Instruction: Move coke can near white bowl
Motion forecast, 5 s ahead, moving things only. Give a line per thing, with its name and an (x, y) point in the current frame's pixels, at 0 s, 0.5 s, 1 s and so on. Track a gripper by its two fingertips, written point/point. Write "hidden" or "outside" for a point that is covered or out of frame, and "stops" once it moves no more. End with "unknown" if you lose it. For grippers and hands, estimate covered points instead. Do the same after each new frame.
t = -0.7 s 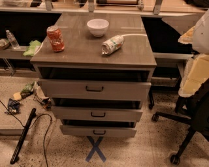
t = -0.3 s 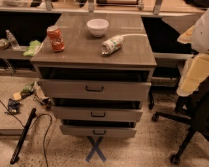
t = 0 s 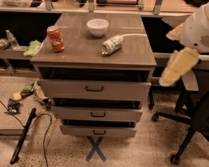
red coke can: (56, 39) (56, 39) (56, 39) (56, 39) (56, 39) (56, 39) (56, 39) (56, 39) (55, 38) (58, 35) (73, 30)
robot gripper: (164, 83)/(168, 36) (123, 69)/(139, 32) (100, 58)/(122, 29) (94, 56)/(118, 30) (82, 53)/(105, 31) (66, 50)/(87, 32) (51, 46)/(69, 33) (46, 47)/(57, 34) (46, 43)/(53, 34) (51, 37)/(57, 32) (65, 32)/(71, 27)

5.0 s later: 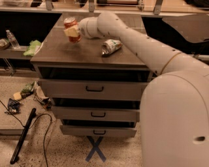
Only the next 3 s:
red coke can: (73, 30) (81, 31) (89, 33) (95, 32) (101, 31) (106, 31) (106, 31)
robot gripper: (65, 32)/(71, 27) (74, 32)/(80, 28) (82, 33)/(88, 28) (87, 31)/(94, 27) (94, 31)/(101, 27) (97, 30)/(106, 26) (92, 30)/(106, 22)

